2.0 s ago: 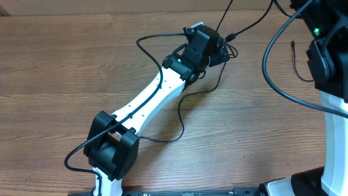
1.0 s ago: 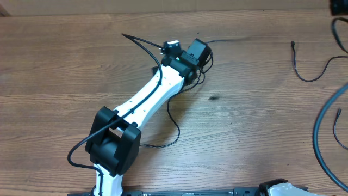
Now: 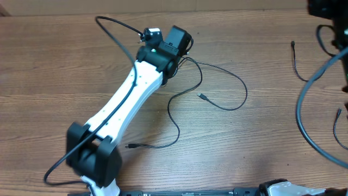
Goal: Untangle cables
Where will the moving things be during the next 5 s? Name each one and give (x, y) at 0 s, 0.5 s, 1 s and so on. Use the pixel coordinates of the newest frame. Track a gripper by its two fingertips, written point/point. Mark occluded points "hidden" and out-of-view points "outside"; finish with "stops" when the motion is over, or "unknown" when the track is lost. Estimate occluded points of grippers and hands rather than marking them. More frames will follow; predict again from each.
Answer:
long black cable: (173, 98) (173, 98) (173, 98) (173, 98) (173, 98) (173, 98) (173, 98) (173, 98) (175, 100) (181, 102) (189, 103)
black USB cable: (207, 83) (207, 83) (207, 83) (207, 83) (207, 83) (207, 83) (207, 83) (207, 83) (209, 84) (214, 83) (223, 82)
robot's left gripper: (144, 63)/(149, 62) (118, 58)/(150, 50) (100, 65)/(134, 56) stops
robot's right gripper: outside outside/(268, 2) (196, 31)/(213, 35) (161, 61)/(176, 63) (159, 72)/(173, 74) (158, 75)/(171, 77) (159, 78)/(170, 79) (164, 79)/(164, 79) (174, 85)/(174, 85) (192, 74)/(192, 74) (209, 71)/(209, 71)

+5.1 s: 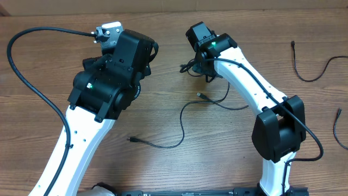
long black cable: (190, 103) (197, 105) (198, 106) stops
black USB cable: (225, 82) (233, 85) (235, 87) (237, 89) (237, 90) (237, 90) (238, 90) (238, 90) (238, 90) (239, 92) (240, 93)
robot's right gripper: (211, 69)/(211, 69) (225, 74)/(225, 74) (235, 92)/(235, 92) (192, 85)/(206, 86) (187, 76)/(207, 73) (215, 69)/(231, 66) (213, 78)/(224, 76) (211, 86)/(217, 85) (214, 87)/(214, 87) (215, 75)/(215, 75) (231, 80)/(231, 80)

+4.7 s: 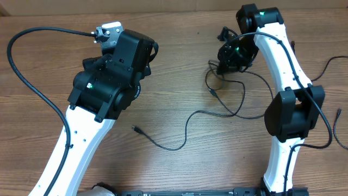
long black cable: (201, 106) (201, 106) (198, 107) (199, 107) (200, 107) (200, 107) (199, 107) (195, 109) (195, 104) (200, 76) (210, 47)
black USB cable: (240, 92) (241, 94) (233, 93) (223, 96) (220, 97) stops
robot's right gripper: (219, 73)/(219, 73) (234, 79)/(234, 79) (203, 80)/(203, 80) (172, 94)/(188, 85) (196, 84)/(219, 78) (216, 87)/(236, 79) (223, 100)/(241, 91) (229, 102)/(232, 100) (233, 92)/(233, 92) (216, 32)/(216, 32) outside

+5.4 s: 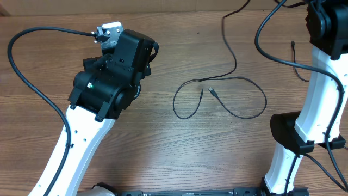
long black cable: (227, 41) (272, 40) (312, 57) (316, 85) (315, 90) stops
robot's right gripper: outside outside outside outside outside (293, 41)/(308, 58) (232, 68)/(253, 69) (234, 76)/(252, 69) (233, 85)/(248, 75) (237, 83)/(242, 79) (240, 83)/(240, 83)

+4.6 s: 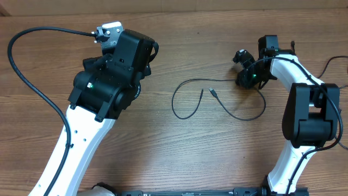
black USB cable: (219, 99) (213, 100) (217, 91) (223, 85) stops
robot's right gripper: (238, 83)/(242, 80) (240, 85)/(240, 85) (242, 59)/(242, 59) (256, 21)/(256, 21) (264, 29)/(286, 32) (248, 57)/(266, 51) (239, 67)/(252, 57) (238, 70)/(251, 60) (236, 75)/(247, 66) (233, 74)/(248, 65) (236, 72)/(252, 62)

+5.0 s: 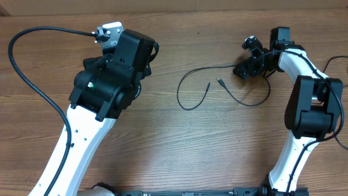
black USB cable: (223, 85) (220, 88) (214, 90) (207, 90) (203, 85) (209, 81) (212, 82) stops
robot's right gripper: (236, 72)/(252, 62) (241, 77)/(247, 73) (238, 77)/(238, 77) (229, 75)/(229, 75) (222, 64)/(222, 64) (229, 54)/(229, 54) (286, 40)/(286, 40) (253, 53)/(257, 58) (193, 58)/(210, 67) (167, 67)/(187, 75) (168, 72)/(185, 78)

